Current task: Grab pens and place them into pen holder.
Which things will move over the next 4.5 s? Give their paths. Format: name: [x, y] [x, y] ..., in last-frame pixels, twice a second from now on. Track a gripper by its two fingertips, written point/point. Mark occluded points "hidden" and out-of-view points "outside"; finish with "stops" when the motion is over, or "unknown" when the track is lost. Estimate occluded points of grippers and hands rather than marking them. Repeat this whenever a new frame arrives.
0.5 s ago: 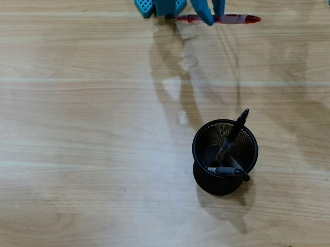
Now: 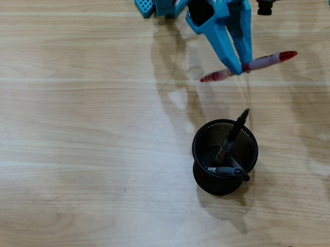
red and white pen: [249, 66] [239, 85] [229, 105] [222, 124] [217, 144] [212, 164] stops
blue gripper: [239, 74]/[247, 70] [231, 94]/[240, 90] [222, 113]/[233, 110] [218, 113]/[228, 111] [216, 100]/[225, 99] [214, 86]/[222, 86] [198, 69]/[203, 68] [181, 51]/[184, 50] [172, 50]/[173, 48] [169, 57]/[169, 55]

